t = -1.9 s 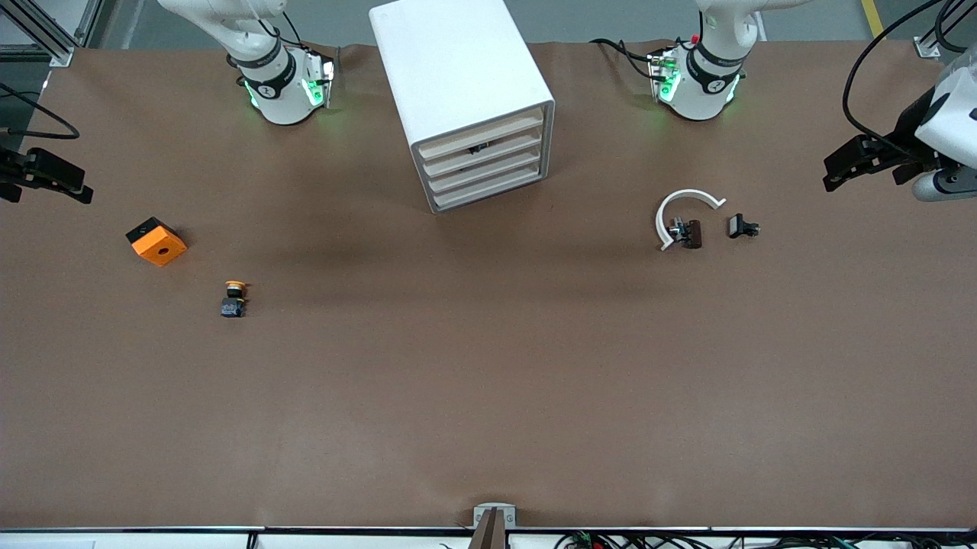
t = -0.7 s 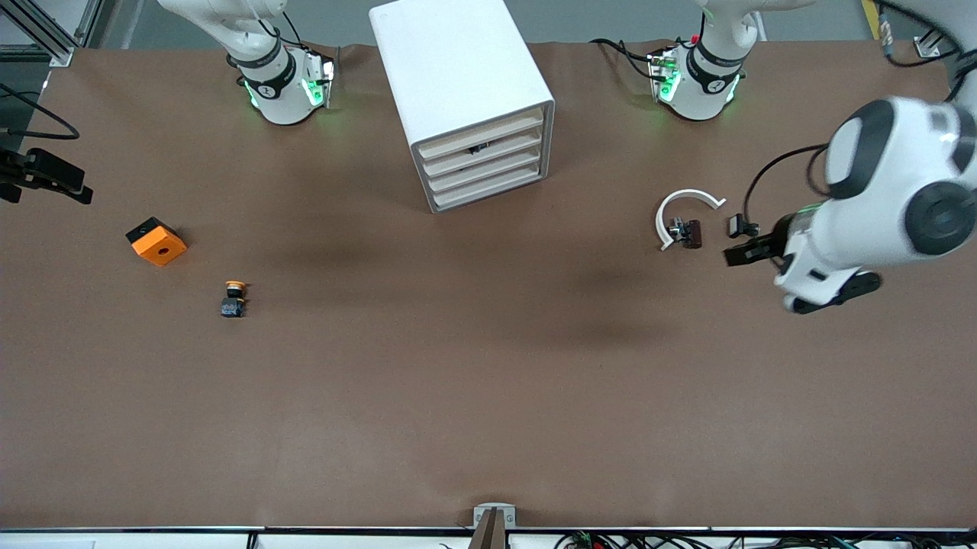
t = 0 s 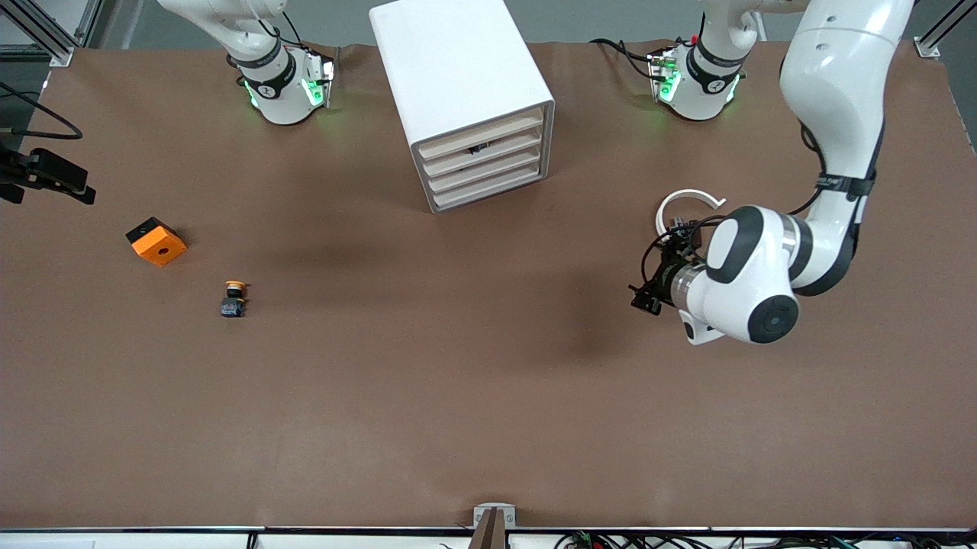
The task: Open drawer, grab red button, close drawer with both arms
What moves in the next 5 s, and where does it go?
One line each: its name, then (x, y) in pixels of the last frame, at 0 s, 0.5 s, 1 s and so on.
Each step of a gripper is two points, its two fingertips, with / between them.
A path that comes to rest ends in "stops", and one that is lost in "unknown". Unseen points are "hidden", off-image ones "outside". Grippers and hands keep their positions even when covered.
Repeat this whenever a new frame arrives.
white drawer: (464, 116) (464, 116) (464, 116) (464, 116) (464, 116) (464, 116) (466, 120) (478, 144) (496, 177) (505, 194) (502, 200)
red button with black base: (481, 145) (481, 145) (481, 145) (481, 145) (481, 145) (481, 145) (483, 147) (496, 166) (516, 199) (525, 217) (521, 223)
robot's left gripper: (633, 286)/(655, 247) (583, 267)/(590, 229) (529, 228)/(528, 196) (507, 195)/(505, 178) (494, 171)/(493, 156) (488, 157)/(488, 149) (488, 155)/(487, 151) (504, 185)/(503, 181) (521, 217)/(520, 213) (537, 244)/(536, 235) (566, 277)/(562, 243)
robot's right gripper: (25, 198)/(91, 198) (36, 199)/(102, 198) (58, 202)/(125, 198) (84, 205)/(150, 199) (134, 194)/(198, 190) (191, 176)/(253, 178) (220, 167)/(279, 174) (287, 148)/(343, 165) (390, 135)/(436, 162) (455, 146)/(496, 173) (493, 175)/(531, 199)

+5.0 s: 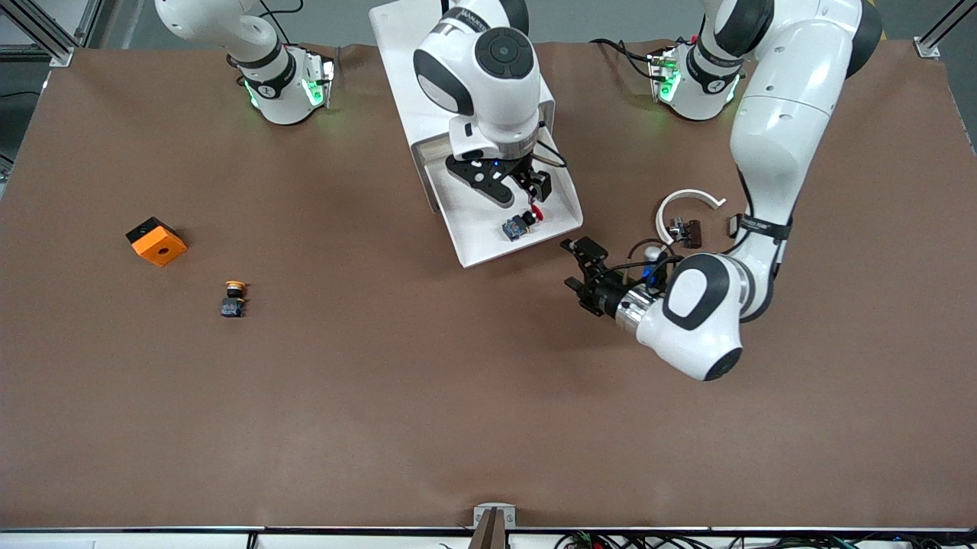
white drawer: (502, 200) (502, 200) (502, 200) (502, 200) (502, 200) (502, 200) (502, 200) (498, 195) (487, 178) (476, 151) (467, 127)
red button with black base: (521, 223) (521, 223) (521, 223) (521, 223) (521, 223) (521, 223) (521, 223) (510, 219) (449, 219) (348, 244) (269, 283)
robot's left gripper: (566, 277)/(562, 243) (627, 307)/(628, 266) (659, 322)/(675, 277) (617, 307)/(645, 267) (588, 289)/(621, 259) (586, 264)/(625, 242) (586, 260)/(626, 242) (571, 245)/(610, 231) (548, 220)/(589, 209) (525, 193)/(565, 187) (513, 170)/(553, 166)
robot's right gripper: (493, 175)/(531, 198) (486, 199)/(521, 225) (481, 219)/(512, 248) (489, 219)/(520, 248) (494, 219)/(525, 247) (508, 225)/(524, 239) (510, 226)/(524, 237) (503, 218)/(519, 229) (433, 221)/(453, 228) (322, 259)/(345, 260) (251, 304)/(274, 302)

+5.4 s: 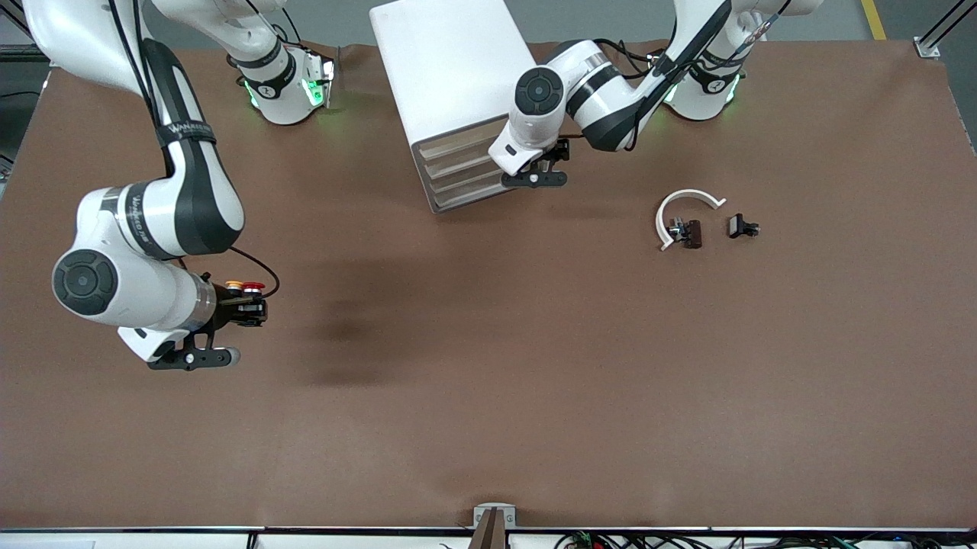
robot's left gripper: (510, 162)/(550, 161) (508, 159)/(547, 158) (506, 162)/(546, 160) (561, 227)/(603, 216) (675, 300)/(714, 278) (743, 301)/(791, 281) (783, 280)/(841, 262) (817, 230)/(886, 219) (821, 197)/(891, 193) (819, 177)/(888, 173) (818, 175)/(883, 171)
robot's right gripper: (240, 317)/(261, 316) (233, 319)/(252, 319) (238, 313)/(255, 312) (247, 313)/(264, 312) (252, 313)/(269, 312) (246, 313)/(274, 310) (231, 312)/(271, 308) (190, 296)/(236, 291) (117, 265)/(172, 260) (60, 203)/(121, 200) (26, 192)/(90, 192)

